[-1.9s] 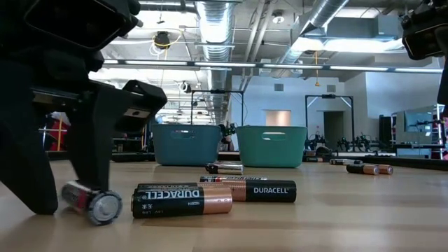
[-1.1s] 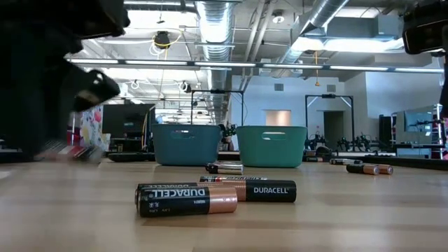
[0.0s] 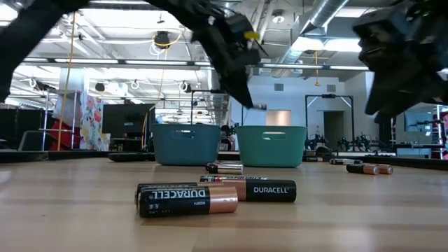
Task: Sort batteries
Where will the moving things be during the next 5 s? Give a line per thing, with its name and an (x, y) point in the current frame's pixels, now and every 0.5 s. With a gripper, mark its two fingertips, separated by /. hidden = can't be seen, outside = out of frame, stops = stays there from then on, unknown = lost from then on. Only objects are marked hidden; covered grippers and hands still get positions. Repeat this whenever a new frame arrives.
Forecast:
robot's left gripper: (251, 108)/(252, 107) (260, 140)/(261, 140) (256, 134)/(259, 133) (251, 87)/(257, 83) (238, 66)/(244, 61) (147, 84)/(146, 85) (137, 86)/(142, 73) (191, 122)/(192, 115) (167, 127)/(162, 117) (156, 140)/(151, 129) (124, 81)/(113, 52)
robot's right gripper: (366, 114)/(376, 122) (346, 111)/(357, 119) (346, 110)/(357, 119) (350, 110)/(359, 119) (388, 103)/(391, 113) (398, 103)/(398, 112) (412, 102)/(410, 111) (405, 103)/(404, 112) (405, 103)/(405, 112) (409, 102)/(408, 112) (419, 100)/(417, 110)

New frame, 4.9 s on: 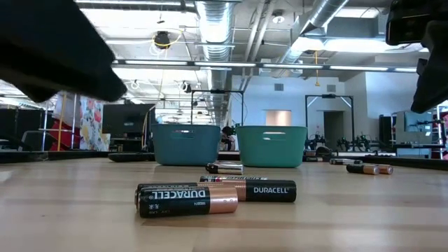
black and copper Duracell battery: (188, 202) (188, 202) (188, 202) (185, 200) (180, 198) (178, 195) (185, 191) stops
black and copper Duracell battery: (180, 195) (180, 195) (180, 195) (181, 194) (181, 192) (183, 191) (188, 188) stops
robot's left gripper: (124, 94)/(114, 69) (177, 125)/(176, 104) (197, 149)/(202, 148) (173, 208)/(169, 218) (200, 205)/(203, 214) (210, 184)/(212, 194) (216, 174)/(219, 184) (222, 165)/(224, 173) (208, 171)/(210, 180) (207, 178)/(208, 188) (226, 166)/(230, 174)
robot's right gripper: (419, 100)/(417, 111) (419, 99)/(416, 109) (418, 98)/(416, 109) (419, 99)/(416, 110) (420, 102)/(417, 112) (420, 103)/(418, 112) (420, 103)/(417, 112) (419, 102)/(417, 112) (412, 102)/(411, 112) (404, 104)/(403, 113) (404, 104)/(403, 113)

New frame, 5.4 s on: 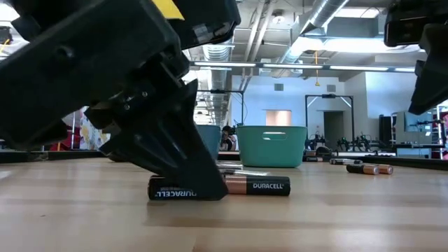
black and copper Duracell battery: (186, 189) (183, 188) (202, 138) (211, 107) (203, 106) hidden hidden hidden hidden hidden hidden
black and copper Duracell battery: (184, 185) (179, 184) (170, 178) (163, 172) (158, 167) (154, 164) stops
silver Energizer battery: (242, 178) (277, 174) (295, 171) (311, 169) (323, 167) (332, 165) (339, 164) (346, 163) (352, 163) (355, 163) (356, 163)
robot's left gripper: (219, 191)/(221, 199) (201, 204)/(201, 211) (210, 159)/(210, 162) (227, 96)/(229, 97) (208, 111)/(210, 111) (197, 138)/(199, 138) (199, 139)/(202, 138) (195, 112)/(199, 111) (152, 84)/(156, 79) (135, 120)/(137, 114) (125, 149)/(125, 148)
robot's right gripper: (417, 102)/(415, 112) (419, 103)/(416, 112) (419, 103)/(416, 112) (417, 102)/(414, 112) (385, 106)/(388, 115) (356, 111)/(362, 119) (343, 114)/(350, 121) (343, 114)/(350, 121) (344, 114)/(351, 120) (347, 113)/(352, 119) (348, 113)/(354, 119)

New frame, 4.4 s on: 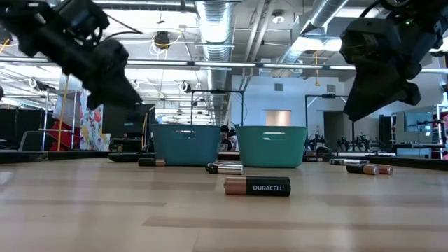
black and copper Duracell battery: (152, 162) (152, 162) (152, 162) (154, 162) (163, 163) (167, 163) (167, 163) (167, 163) (173, 148) (189, 105) hidden
robot's left gripper: (139, 109)/(142, 103) (127, 144)/(126, 142) (119, 163)/(118, 164) (130, 166)/(130, 167) (147, 172)/(146, 173) (145, 174)/(145, 175) (153, 171)/(151, 171) (161, 170)/(161, 171) (152, 176)/(151, 176) (195, 87)/(195, 86) (198, 125)/(199, 125)
robot's right gripper: (346, 113)/(351, 120) (348, 113)/(354, 119) (348, 113)/(354, 119) (348, 113)/(354, 119) (346, 111)/(352, 118) (343, 108)/(350, 116) (344, 108)/(350, 116) (343, 108)/(349, 116) (343, 108)/(349, 115) (343, 108)/(350, 116) (336, 110)/(343, 117)

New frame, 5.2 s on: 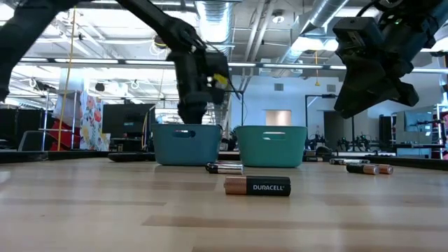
robot's left gripper: (196, 142)/(196, 142) (192, 153)/(193, 152) (196, 119)/(200, 117) (169, 88)/(175, 84) (143, 100)/(153, 87) (140, 108)/(152, 96) (143, 111)/(153, 101) stops
robot's right gripper: (336, 110)/(343, 117) (335, 110)/(343, 118) (346, 110)/(355, 116) (339, 94)/(347, 100) (318, 84)/(327, 90) (315, 106)/(336, 113) (308, 137)/(331, 141) (309, 156)/(332, 158) (304, 163)/(327, 163) (302, 157)/(325, 158) (304, 160)/(326, 161)

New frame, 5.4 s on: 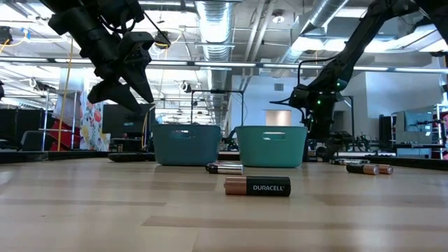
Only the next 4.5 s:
black and copper Duracell battery: (314, 160) (315, 160) (321, 156) (299, 141) (256, 119) (214, 97) hidden hidden hidden hidden
robot's left gripper: (143, 113)/(153, 103) (143, 113)/(153, 103) (143, 113)/(152, 103) (143, 113)/(153, 103) (144, 113)/(151, 103) (134, 116)/(139, 108) (136, 87)/(140, 77) (135, 83)/(140, 72) stops
robot's right gripper: (303, 164)/(326, 164) (307, 164)/(323, 165) (311, 165)/(326, 165) (309, 131)/(325, 132) (256, 64)/(268, 74) (202, 79)/(212, 86) (188, 136)/(197, 138) (189, 154)/(198, 154) (188, 153)/(200, 153) (186, 142)/(200, 145)

